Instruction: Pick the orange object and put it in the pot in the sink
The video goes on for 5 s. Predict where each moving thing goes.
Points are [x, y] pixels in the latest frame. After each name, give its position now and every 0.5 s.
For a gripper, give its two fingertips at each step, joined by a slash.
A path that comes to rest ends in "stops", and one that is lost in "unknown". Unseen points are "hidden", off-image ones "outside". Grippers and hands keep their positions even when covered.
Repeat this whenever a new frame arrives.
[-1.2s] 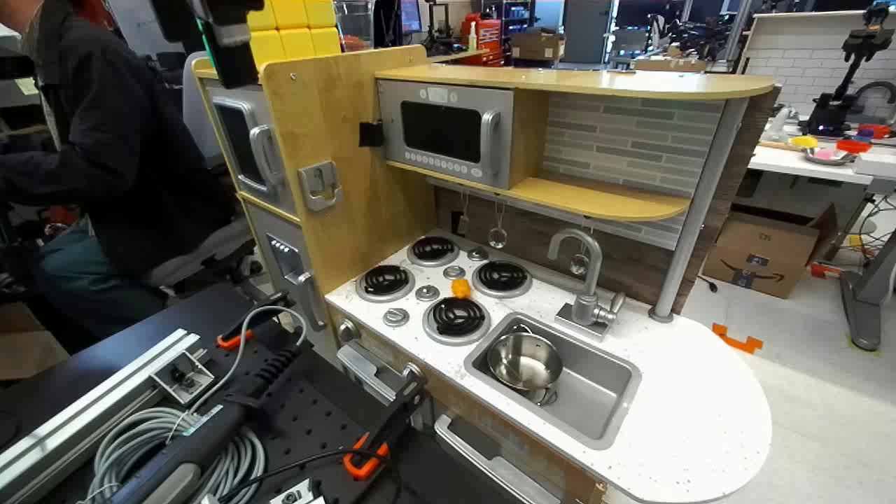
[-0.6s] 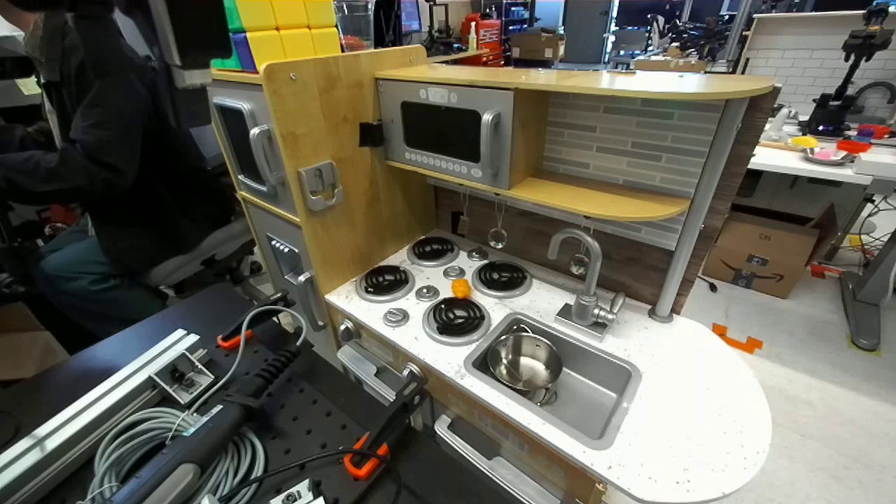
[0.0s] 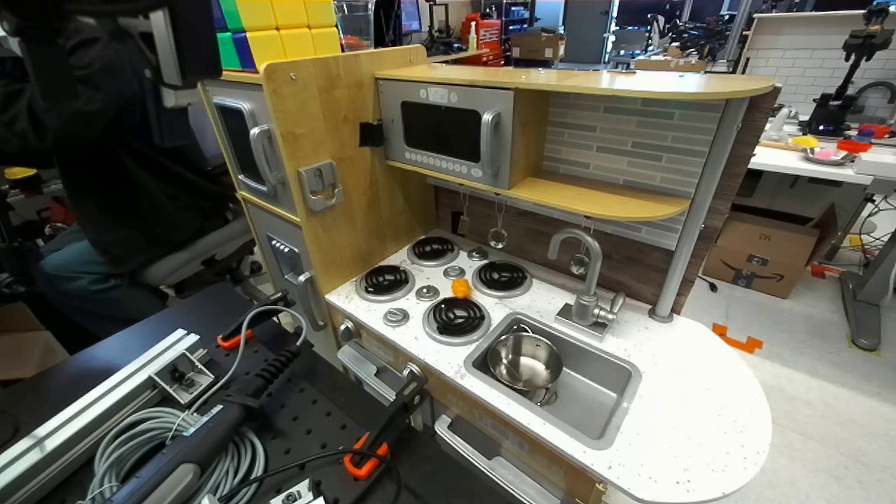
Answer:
gripper: [170, 142]/[64, 105] [297, 76]/[210, 58] [317, 81]/[237, 67] [334, 82]/[242, 86] [309, 97]/[216, 108] [314, 105]/[228, 118] [365, 175]/[300, 189] [439, 215]/[388, 233] [456, 234]/[408, 249] [483, 252]/[435, 265] [486, 275]/[443, 283]

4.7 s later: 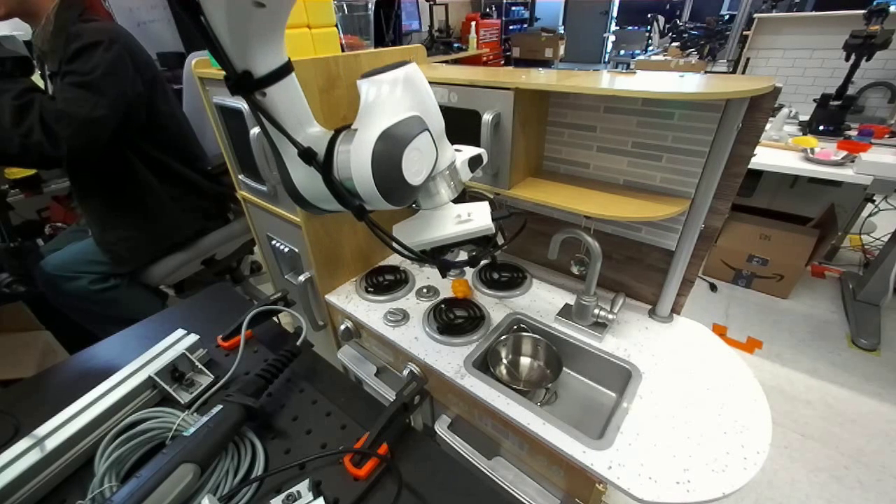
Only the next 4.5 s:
small orange toy: [461, 288] [461, 288] [460, 288] [459, 287] [462, 280] [468, 275] [506, 306] [520, 354] [518, 373] [517, 371]
gripper: [492, 262]/[446, 273] [480, 279]/[439, 286] [475, 281]/[437, 286] [473, 286]/[451, 289] [472, 287]/[454, 287] [477, 281]/[457, 279] [524, 313]/[502, 310] [543, 360]/[521, 356] [541, 369]/[512, 365] [539, 332]/[494, 328]

